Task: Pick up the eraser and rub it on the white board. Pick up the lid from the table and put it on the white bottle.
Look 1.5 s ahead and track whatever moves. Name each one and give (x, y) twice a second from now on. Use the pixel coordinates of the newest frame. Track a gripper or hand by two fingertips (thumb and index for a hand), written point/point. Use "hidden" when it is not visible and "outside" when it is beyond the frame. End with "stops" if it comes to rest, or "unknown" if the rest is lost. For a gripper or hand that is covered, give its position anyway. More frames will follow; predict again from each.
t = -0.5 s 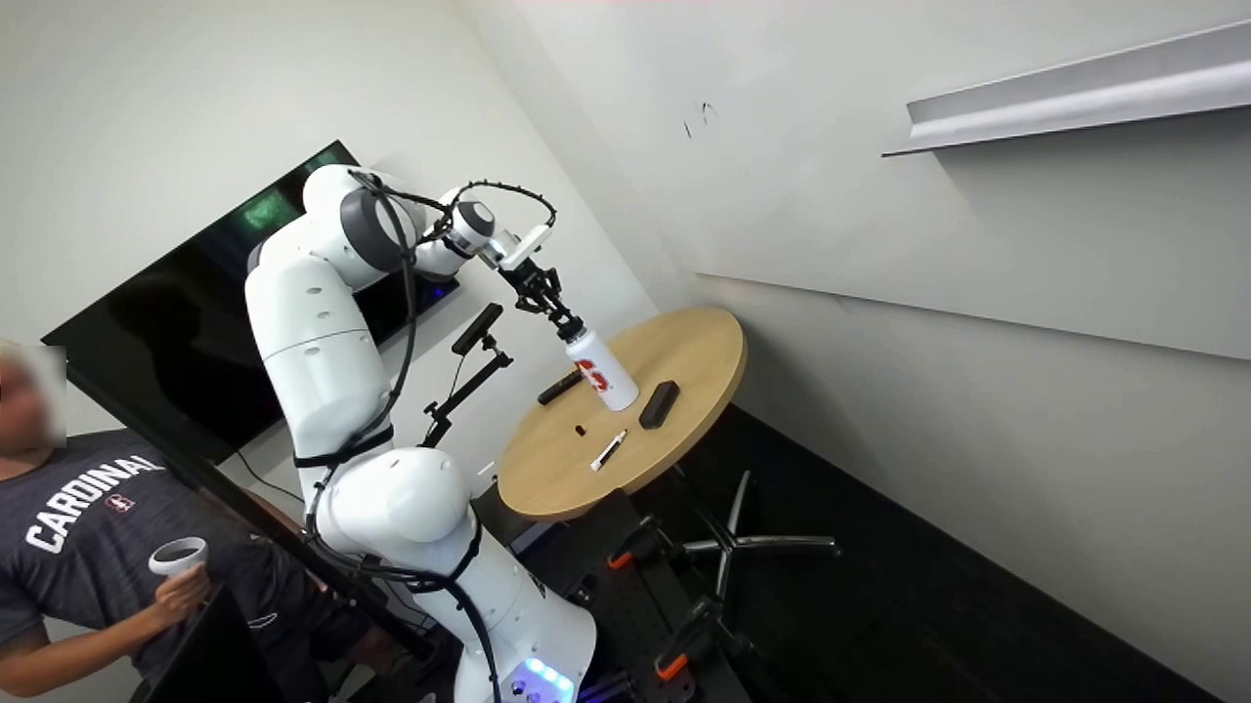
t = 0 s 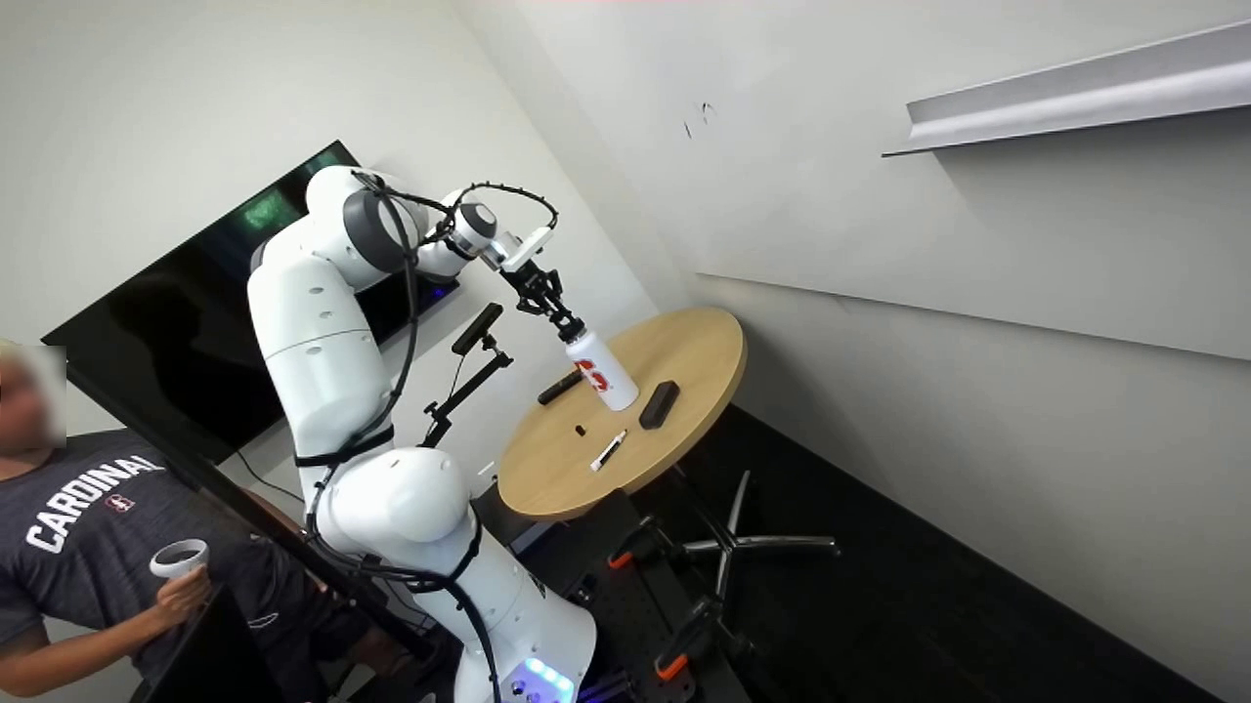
white mug: (182, 568) (162, 561) (86, 564) (12, 568)
human hand: (164, 582)/(207, 568) (144, 576)/(183, 557) (73, 579)/(106, 560) (4, 582)/(29, 564)
gripper: (565, 314)/(561, 320) (567, 309)/(557, 321) (555, 286)/(536, 311) (524, 271)/(505, 298)

